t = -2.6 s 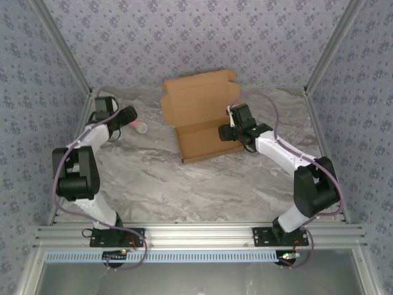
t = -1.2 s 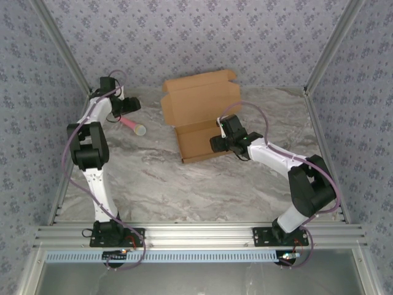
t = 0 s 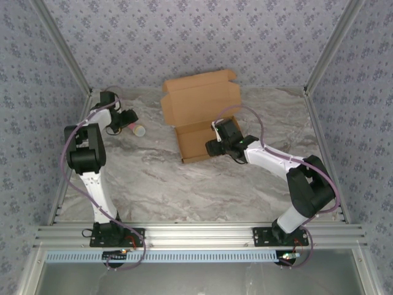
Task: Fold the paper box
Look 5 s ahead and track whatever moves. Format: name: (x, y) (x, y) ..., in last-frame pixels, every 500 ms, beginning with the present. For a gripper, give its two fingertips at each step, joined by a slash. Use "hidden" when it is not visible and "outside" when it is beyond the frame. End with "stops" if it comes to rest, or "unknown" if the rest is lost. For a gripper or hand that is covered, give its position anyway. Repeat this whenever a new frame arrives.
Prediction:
pink toy microphone: (130, 125) (130, 126) (129, 126) (140, 125) (170, 125) (200, 125) (209, 132) (208, 134) stops
robot's left gripper: (123, 127)/(135, 120) (126, 126)/(133, 122) (128, 126)/(132, 123) (124, 116)/(128, 114) (159, 109)/(164, 110) (205, 118)/(208, 122) (212, 130)/(215, 134) (211, 132)/(213, 136) (210, 128)/(215, 136) (187, 112)/(196, 118) (153, 124)/(165, 124)
robot's right gripper: (210, 146)/(224, 141) (209, 147)/(223, 142) (206, 148)/(220, 142) (193, 149)/(204, 141) (216, 139)/(229, 137) (232, 151)/(245, 150) (235, 152)/(248, 152) (234, 153)/(248, 153) (235, 153)/(249, 153) (234, 140)/(248, 142) (230, 129)/(243, 130)

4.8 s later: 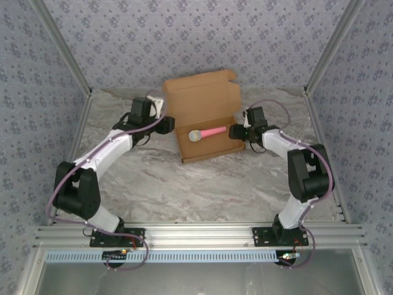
pink toy microphone: (207, 133) (205, 137) (204, 140) (204, 139) (204, 138) (204, 140) (204, 142) (204, 142) (204, 143) (204, 143) (208, 146)
robot's left gripper: (162, 120)/(173, 122) (150, 121)/(161, 120) (149, 121)/(160, 121) (148, 123)/(160, 122) (148, 124)/(160, 123) (149, 125)/(161, 124) (150, 110)/(163, 110) (158, 102)/(169, 103) (165, 99)/(170, 100) (168, 101)/(169, 101) (169, 101)/(169, 101)
robot's right gripper: (233, 132)/(247, 134) (227, 133)/(239, 133) (230, 138)/(237, 136) (233, 140)/(237, 139) (234, 144)/(236, 143) (233, 147)/(241, 146) (234, 118)/(251, 117) (240, 100)/(254, 101) (235, 100)/(244, 100) (236, 100)/(239, 99) (235, 100)/(235, 100)

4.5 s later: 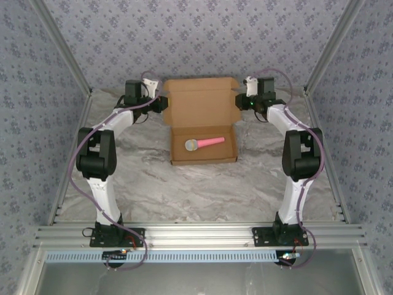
brown cardboard box: (203, 120) (204, 121) (206, 122) (205, 122) (206, 118) (207, 114) (209, 119) (211, 124) (212, 127) (212, 131) (213, 134)
pink toy microphone: (204, 143) (208, 146) (211, 150) (211, 151) (211, 146) (214, 142) (215, 146) (214, 146) (212, 142) stops
robot's left gripper: (168, 101)/(169, 101) (169, 101)/(169, 101) (170, 104)/(172, 105) (171, 104)/(171, 104) (171, 100)/(171, 100) (172, 100)/(172, 100) (173, 107)/(173, 107) (175, 112)/(175, 112) (177, 115)/(177, 115) (178, 119)/(178, 119) (178, 124)/(179, 124)
robot's right gripper: (236, 100)/(239, 99) (235, 100)/(235, 100) (237, 100)/(237, 100) (237, 101)/(237, 101) (237, 97)/(237, 97) (236, 92)/(236, 92) (238, 99)/(238, 99) (240, 104)/(240, 104) (240, 110)/(241, 110) (242, 115)/(243, 115) (243, 123)/(244, 123)

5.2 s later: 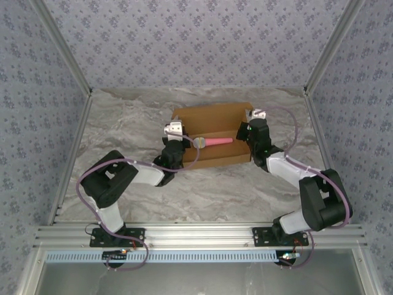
brown cardboard box: (214, 136) (213, 137) (212, 138) (212, 137) (211, 136) (211, 136) (210, 136) (209, 136) (209, 137) (209, 142) (209, 147)
robot's left gripper: (178, 125)/(180, 125) (177, 126)/(179, 126) (177, 127)/(178, 127) (177, 131)/(177, 131) (176, 131)/(178, 131) (171, 131)/(178, 130) (165, 128)/(176, 128) (176, 94)/(192, 100) (196, 91)/(209, 98) (197, 103)/(209, 109) (196, 112)/(208, 118)
robot's right gripper: (243, 123)/(245, 124) (243, 125)/(244, 125) (242, 128)/(243, 128) (242, 129)/(243, 130) stops

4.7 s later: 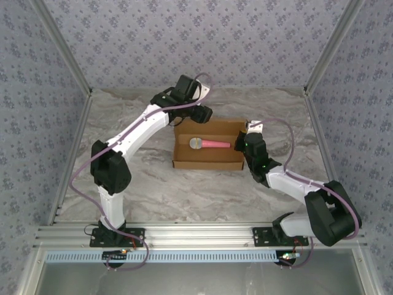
brown cardboard box: (209, 144) (209, 148) (208, 148) (208, 147) (208, 147) (208, 147) (208, 146) (208, 147) (209, 148) (208, 150) (207, 152)
pink toy microphone: (209, 144) (208, 143) (210, 148) (211, 152) (212, 155) (212, 155) (212, 154) (211, 152) (210, 149) (209, 147) (209, 146)
robot's left gripper: (196, 108)/(208, 114) (197, 115)/(208, 121) (195, 114)/(208, 121) (162, 103)/(180, 110) (155, 141)/(171, 148) (164, 132)/(173, 137) (170, 131)/(172, 132) (175, 130)/(175, 130) (176, 134)/(176, 134) (175, 144)/(175, 144) (169, 146)/(175, 147)
robot's right gripper: (243, 131)/(244, 132) (241, 133)/(243, 133) (241, 135)/(243, 135) (242, 134)/(243, 135) (242, 134)/(243, 134) (242, 134)/(243, 134) (242, 134)/(243, 134) (241, 132)/(242, 132) (240, 133)/(241, 133) (242, 141)/(242, 141) (241, 143)/(242, 143)

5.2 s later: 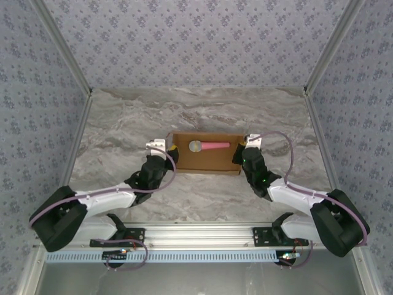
robot's left gripper: (165, 146)/(174, 146) (151, 134)/(167, 136) (176, 113)/(192, 120) (185, 124)/(198, 132) (187, 128)/(199, 136) (189, 132)/(200, 139) (188, 140)/(199, 146) (188, 147)/(199, 153) (186, 144)/(198, 149) (166, 143)/(179, 145) (170, 152)/(182, 153)
robot's right gripper: (241, 144)/(242, 144) (241, 144)/(242, 144) (241, 144)/(242, 144) (241, 144)/(242, 144) (238, 146)/(247, 147) (244, 158)/(255, 158) (251, 153)/(264, 154) (236, 144)/(249, 144) (233, 151)/(245, 152) (232, 153)/(244, 153) (230, 152)/(241, 152)

